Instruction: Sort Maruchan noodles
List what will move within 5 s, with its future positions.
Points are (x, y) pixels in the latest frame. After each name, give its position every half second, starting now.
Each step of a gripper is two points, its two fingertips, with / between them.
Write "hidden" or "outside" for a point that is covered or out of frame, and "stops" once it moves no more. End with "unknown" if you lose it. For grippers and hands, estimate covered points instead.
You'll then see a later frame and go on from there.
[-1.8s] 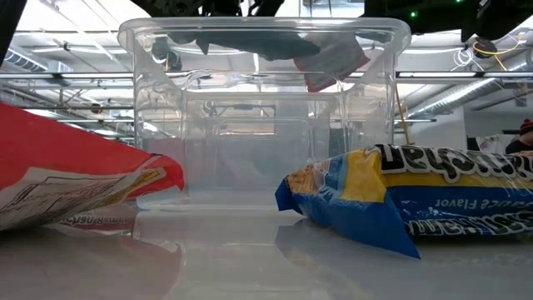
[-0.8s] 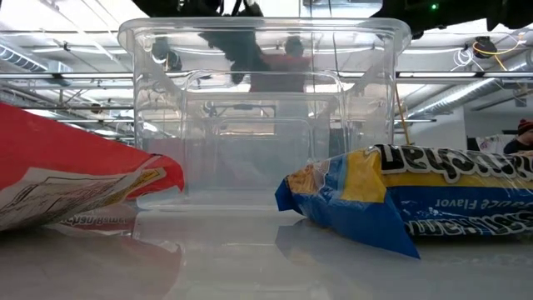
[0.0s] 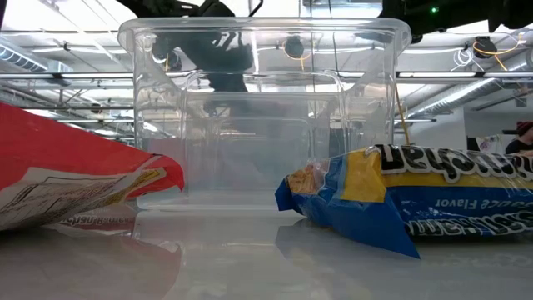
dark red ramen packet: (247, 129) (246, 142) (244, 151) (244, 154) (244, 154) (244, 154) (246, 164) (247, 171) stops
robot's left gripper: (252, 102)/(249, 109) (247, 109)/(242, 117) (243, 108)/(233, 122) (232, 86)/(228, 97) (257, 78)/(259, 79) (244, 117)/(244, 117) (218, 117)/(217, 117) (198, 78)/(198, 78) (148, 56)/(146, 55) (66, 20)/(61, 16) outside
robot's right gripper: (355, 33)/(360, 35) (355, 35)/(360, 37) (355, 35)/(360, 37) (355, 35)/(360, 37) (354, 28)/(359, 31) (354, 33)/(359, 36) (354, 34)/(359, 37) (353, 36)/(358, 38) (353, 39)/(357, 43) (350, 29)/(352, 38) (354, 12)/(353, 23)

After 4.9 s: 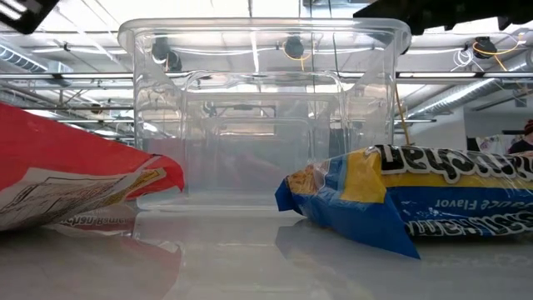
red and yellow ramen packet: (62, 167) (62, 167) (64, 166) (74, 163) (87, 167) (78, 160) (72, 122) (71, 82) (77, 32) (146, 8) (206, 27)
robot's left gripper: outside outside outside outside outside (55, 135)/(54, 135) (81, 57)/(80, 57) (93, 10)/(93, 10) outside outside outside
robot's right gripper: (353, 17)/(353, 27) (354, 5)/(353, 16) (354, 7)/(353, 18) (355, 16)/(354, 26) (355, 15)/(354, 26) (355, 15)/(354, 26) (349, 22)/(349, 33) (330, 20)/(331, 32) (327, 20)/(328, 32) outside outside/(265, 19)

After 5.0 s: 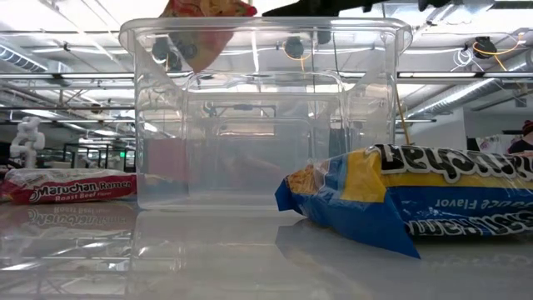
red and yellow ramen packet: (206, 27) (208, 33) (215, 40) (232, 52) (247, 73) (252, 102) (249, 128) (248, 148) (248, 159) stops
robot's left gripper: outside outside (206, 5)/(206, 5) (218, 22)/(218, 22) (233, 53)/(233, 53) (233, 87)/(233, 87) (229, 102)/(229, 103) (225, 108)/(228, 109) (211, 94)/(218, 97) (171, 89)/(176, 89) (107, 142)/(114, 145)
robot's right gripper: outside/(265, 19) (239, 31)/(249, 48) (245, 41)/(245, 42) (268, 46)/(268, 47) (278, 59)/(278, 59) (277, 95)/(277, 95) (274, 107)/(276, 108) (273, 108)/(277, 111) (279, 73)/(282, 79) (286, 39)/(287, 47) (289, 29)/(289, 39)

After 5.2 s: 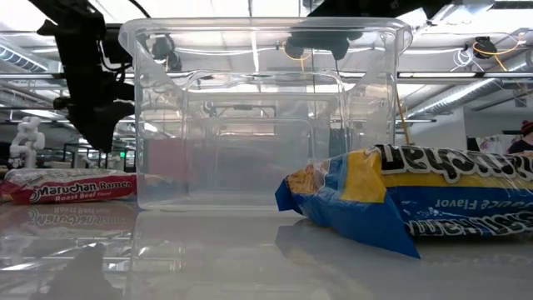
blue and yellow ramen packet: (147, 185) (147, 185) (147, 185) (147, 185) (150, 184) (150, 184) (150, 184) (151, 181) (157, 167) (153, 128) (161, 88)
robot's left gripper: (100, 149)/(108, 152) (70, 175)/(80, 180) (83, 184)/(92, 190) (100, 190)/(106, 196) (111, 177)/(117, 183) (112, 183)/(116, 190) (114, 191)/(116, 197) (120, 187)/(120, 187) (143, 144)/(143, 144) (149, 111)/(149, 111) (161, 58)/(161, 58)
robot's right gripper: (292, 32)/(292, 42) (300, 22)/(297, 32) (302, 19)/(298, 27) (302, 21)/(298, 28) (305, 29)/(301, 35) (308, 40)/(304, 47) (306, 35)/(302, 42) (305, 34)/(301, 40) (305, 40)/(301, 45) (300, 39)/(300, 46) (276, 44)/(278, 53)

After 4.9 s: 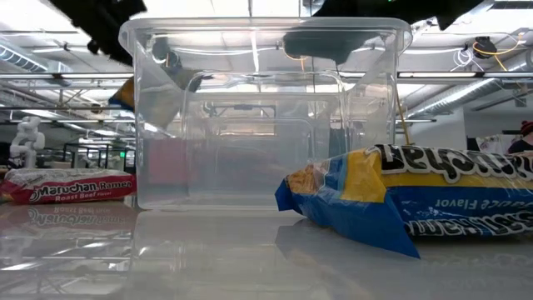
blue and yellow ramen packet: (151, 100) (189, 55) (221, 60) (235, 88) (238, 123) (235, 154) (232, 168) (229, 181) stops
robot's left gripper: (156, 72)/(156, 72) (183, 33)/(183, 33) (214, 43)/(214, 43) (225, 70)/(225, 70) (230, 93)/(230, 93) (219, 106)/(225, 105) (196, 75)/(200, 73) (178, 70)/(180, 68) (176, 64)/(177, 60) (174, 60)/(176, 56) (175, 59)/(177, 55)
robot's right gripper: (287, 41)/(288, 49) (269, 37)/(273, 48) (310, 14)/(309, 24) (333, 14)/(330, 25) (340, 31)/(336, 40) (340, 31)/(336, 40) (345, 19)/(341, 33) outside/(372, 8) outside outside outside

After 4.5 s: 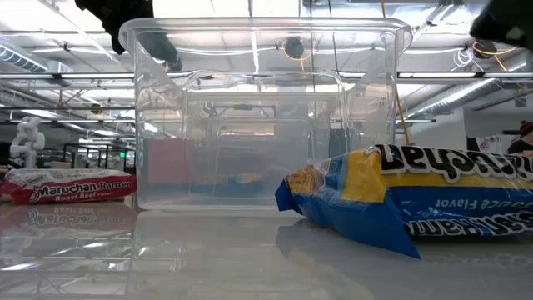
blue and yellow ramen packet: (418, 195) (412, 194) (406, 193) (406, 175) (425, 107) hidden hidden (277, 8) (277, 79) (268, 130) (252, 143)
robot's left gripper: (174, 60)/(176, 56) (175, 59)/(176, 55) (175, 59)/(176, 55) (175, 59)/(176, 55) (175, 59)/(176, 55) (174, 57)/(175, 53) (188, 39)/(189, 35) (191, 29)/(193, 25) (189, 33)/(191, 29) stops
robot's right gripper: outside outside outside outside outside outside outside outside (285, 41)/(285, 41) (269, 92)/(269, 92) (264, 108)/(264, 108)

